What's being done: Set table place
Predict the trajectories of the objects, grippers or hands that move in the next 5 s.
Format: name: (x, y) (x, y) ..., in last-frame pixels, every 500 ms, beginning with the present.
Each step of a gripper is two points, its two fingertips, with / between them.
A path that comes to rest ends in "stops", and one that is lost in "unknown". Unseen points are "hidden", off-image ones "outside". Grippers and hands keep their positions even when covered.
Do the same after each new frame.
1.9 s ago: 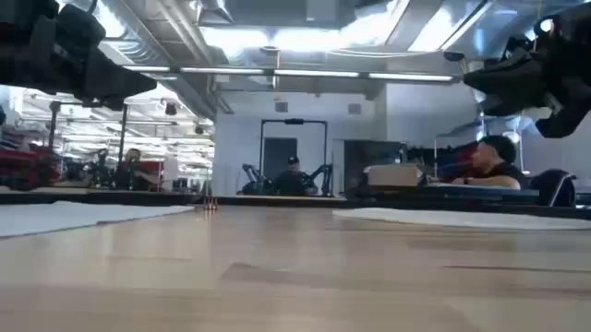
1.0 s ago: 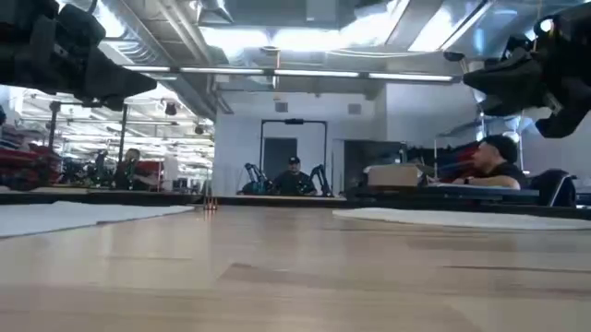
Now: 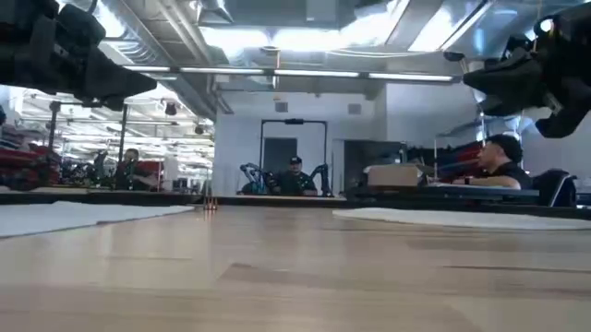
white cloth napkin: (54, 216) (54, 216) (54, 216) (54, 216) (54, 216) (54, 216) (54, 216) (54, 216) (54, 216) (65, 220) (84, 226)
left gripper: (156, 86)/(154, 83) (156, 86)/(154, 83) (156, 81)/(154, 78) (157, 55)/(155, 53) (157, 79)/(156, 76) (148, 98)/(159, 96) outside outside outside outside outside
right gripper: (464, 77)/(464, 81) (464, 77)/(464, 81) (464, 77)/(464, 81) (464, 77)/(464, 81) (464, 77)/(464, 81) (464, 77)/(464, 81) (467, 68)/(468, 71) (473, 51)/(474, 55) (479, 35)/(481, 39) (476, 28)/(478, 32) (468, 28)/(470, 32)

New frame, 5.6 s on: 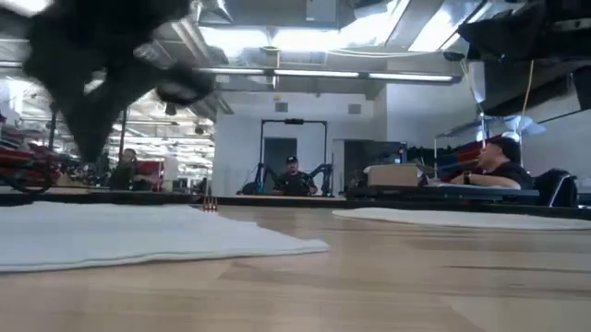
white cloth napkin: (106, 234) (139, 243) (236, 234) (236, 234) (249, 238) (267, 241) (294, 244) (305, 245) (305, 245) (302, 245) (295, 246)
left gripper: (88, 161)/(92, 160) (103, 230)/(113, 228) (329, 175)/(333, 172) (169, 188)/(174, 187) (127, 205)/(134, 203) (104, 205)/(112, 204) (109, 181)/(115, 180) (115, 190)/(122, 189) (102, 208)/(109, 207) (83, 215)/(91, 215) (59, 215)/(69, 215)
right gripper: (458, 28)/(460, 31) (450, 12)/(452, 16) (450, 9)/(452, 13) (453, 13)/(455, 17) (455, 13)/(457, 17) (456, 15)/(458, 19) (457, 19)/(459, 23) (482, 113)/(489, 116) (494, 197)/(501, 200) (491, 233)/(499, 235) (482, 231)/(491, 233)

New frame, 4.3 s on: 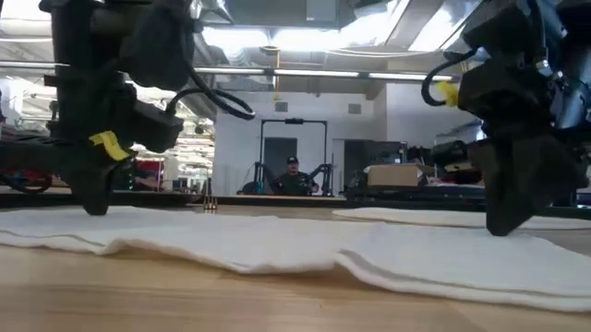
white cloth napkin: (305, 245) (298, 245) (289, 246) (284, 247) (282, 247) (289, 246) stops
left gripper: (93, 215)/(101, 214) (67, 216)/(76, 216) (46, 210)/(59, 209) (25, 217)/(38, 216) (4, 219)/(14, 218) (0, 198)/(3, 196) (24, 200)/(36, 198) (36, 203)/(51, 202) (35, 204)/(56, 204) (34, 205)/(62, 203) (28, 220)/(56, 217)
right gripper: (494, 233)/(501, 235) (486, 232)/(494, 234) (475, 228)/(484, 231) (478, 228)/(486, 231) (483, 227)/(491, 229) (476, 214)/(482, 215) (469, 186)/(475, 186) (489, 200)/(507, 200) (496, 202)/(519, 203) (506, 215)/(532, 216) (502, 219)/(551, 222)

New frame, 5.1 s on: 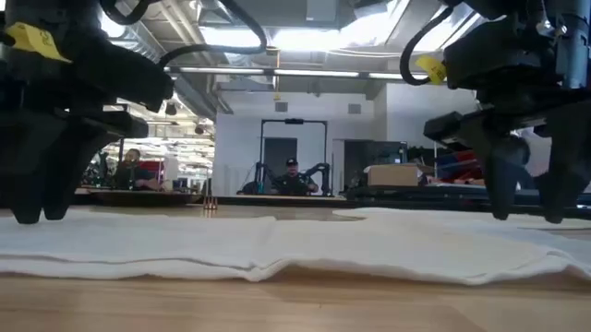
white cloth napkin: (291, 246) (291, 246) (291, 246) (291, 246) (291, 246) (291, 246) (291, 246) (291, 245) (292, 242) (296, 237) (299, 232)
left gripper: (27, 223)/(54, 219) (35, 223)/(61, 219) (40, 223)/(65, 220) (38, 224)/(63, 223) (38, 225)/(63, 224) (42, 224)/(64, 223) (43, 224)/(65, 222) (51, 222)/(70, 220) (57, 220)/(71, 219) (48, 220)/(58, 219) (40, 220)/(46, 219)
right gripper: (501, 219)/(554, 222) (500, 219)/(554, 222) (498, 218)/(551, 222) (495, 218)/(545, 221) (488, 221)/(534, 224) (482, 229)/(520, 236) (481, 233)/(515, 242) (478, 231)/(507, 238) (476, 226)/(497, 232) (479, 223)/(493, 227) (483, 219)/(489, 221)

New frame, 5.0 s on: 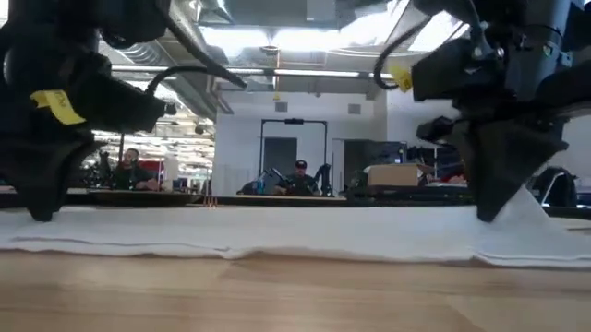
white cloth napkin: (299, 232) (311, 221) (323, 210) (334, 198) (334, 198) (334, 198) (331, 196) (318, 187) (304, 177) (293, 171) (286, 171)
left gripper: (40, 220)/(46, 219) (60, 196)/(66, 194) (80, 171)/(87, 169) (101, 146)/(107, 144) (104, 179)/(122, 177) (120, 192)/(143, 185) (115, 207)/(138, 196) (120, 181)/(136, 174) (124, 156)/(133, 152) (120, 142)/(124, 140) (101, 147)/(106, 145)
right gripper: (483, 219)/(489, 221) (471, 190)/(476, 192) (458, 160)/(463, 162) (446, 130)/(451, 132) (446, 130)/(451, 132) (447, 131)/(452, 133) (447, 131)/(451, 133) (445, 130)/(450, 132) (444, 129)/(449, 131) (440, 127)/(445, 129) (434, 123)/(438, 125)

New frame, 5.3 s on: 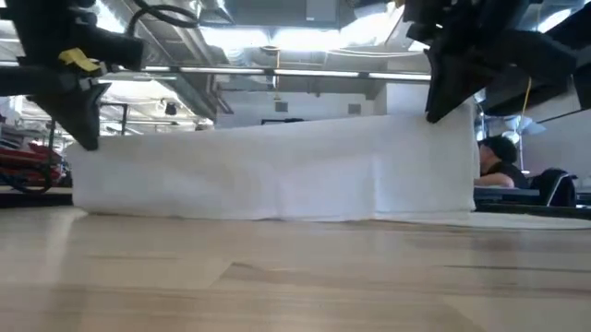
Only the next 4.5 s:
white cloth napkin: (282, 171) (294, 182) (272, 219) (272, 222) (282, 225) stops
left gripper: (90, 150)/(94, 148) (79, 154)/(85, 152) (76, 154)/(81, 152) (46, 160)/(53, 158) (0, 182)/(26, 176) (0, 219)/(29, 208) (0, 214)/(18, 208) stops
right gripper: (429, 121)/(434, 123) (427, 113)/(442, 115) (421, 113)/(453, 114) (437, 133)/(465, 137) (439, 137)/(466, 143) (439, 137)/(466, 143) (495, 196)/(536, 205) (500, 205)/(529, 211) (505, 213)/(523, 217) (508, 219)/(519, 220)

